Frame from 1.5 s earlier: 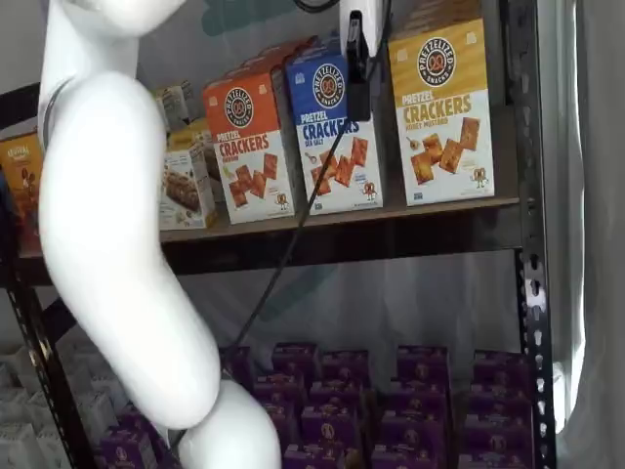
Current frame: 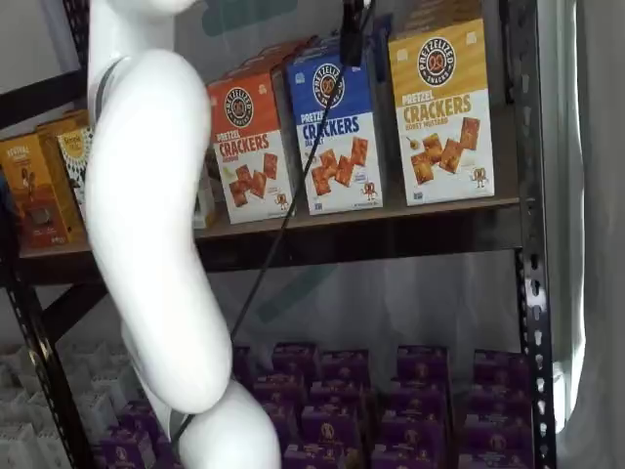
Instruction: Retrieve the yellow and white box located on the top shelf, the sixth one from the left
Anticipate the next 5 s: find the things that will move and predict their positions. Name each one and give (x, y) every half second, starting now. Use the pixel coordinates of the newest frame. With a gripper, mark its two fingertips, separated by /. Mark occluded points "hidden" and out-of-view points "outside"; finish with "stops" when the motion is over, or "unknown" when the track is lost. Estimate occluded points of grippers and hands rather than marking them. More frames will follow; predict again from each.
yellow and white pretzel cracker box: (442, 113) (442, 113) (442, 113) (442, 113) (442, 113) (442, 114) (442, 114) (442, 114) (438, 113) (432, 120) (423, 132)
gripper: (351, 60)/(364, 31) (372, 54)/(382, 24) (385, 57)/(394, 26) (397, 61)/(404, 34) (403, 68)/(409, 45) (406, 75)/(411, 52) (406, 77)/(410, 58) (406, 76)/(410, 61) (404, 71)/(407, 55) (396, 77)/(401, 61) (381, 90)/(386, 74)

